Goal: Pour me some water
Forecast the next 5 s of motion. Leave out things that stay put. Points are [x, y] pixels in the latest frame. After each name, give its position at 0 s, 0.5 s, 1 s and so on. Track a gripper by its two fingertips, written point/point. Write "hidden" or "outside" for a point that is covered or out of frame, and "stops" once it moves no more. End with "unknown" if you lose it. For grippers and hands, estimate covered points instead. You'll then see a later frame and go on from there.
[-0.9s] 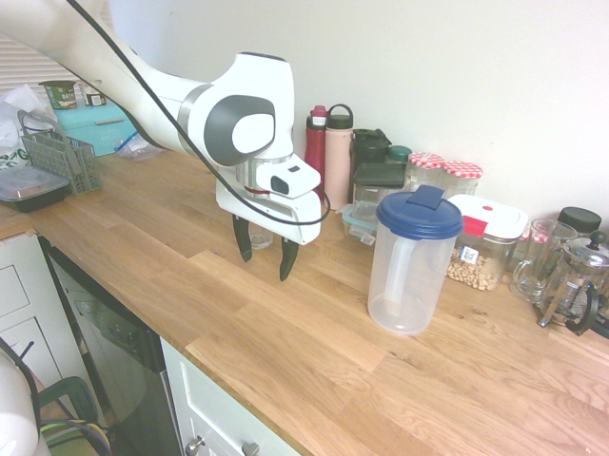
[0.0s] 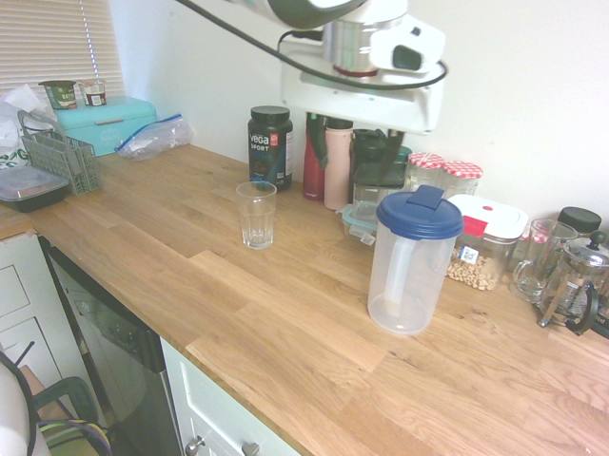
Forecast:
clear pitcher with blue lid: [411, 261] [411, 261] [411, 261] [411, 261] [414, 260] [414, 259] [424, 231] [389, 191] [321, 185] [286, 185] [294, 194]
gripper: [373, 177]/[323, 164] [442, 197]/[384, 179] [422, 261]/[368, 239] [419, 269]/[370, 251] [412, 270]/[385, 260] [401, 263]/[396, 261] [413, 242]/[409, 241] [383, 174]/[378, 173] [312, 156]/[308, 156] [292, 151]/[288, 152] [299, 156]/[296, 157]

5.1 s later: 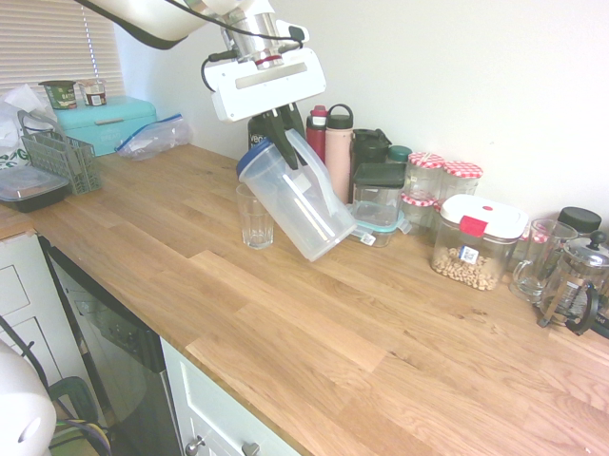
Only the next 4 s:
clear pitcher with blue lid: [295, 195] [299, 193] [304, 185] [329, 148] [354, 164] [400, 216] [423, 236] [424, 248] [412, 255]
gripper: [301, 157]/[298, 158] [299, 154]/[297, 155] [305, 150]/[302, 151] [340, 112]/[336, 113] [364, 136]/[359, 135] [393, 197]/[388, 196] [406, 225]/[402, 224] [392, 244]/[389, 242] [385, 254]/[381, 252]

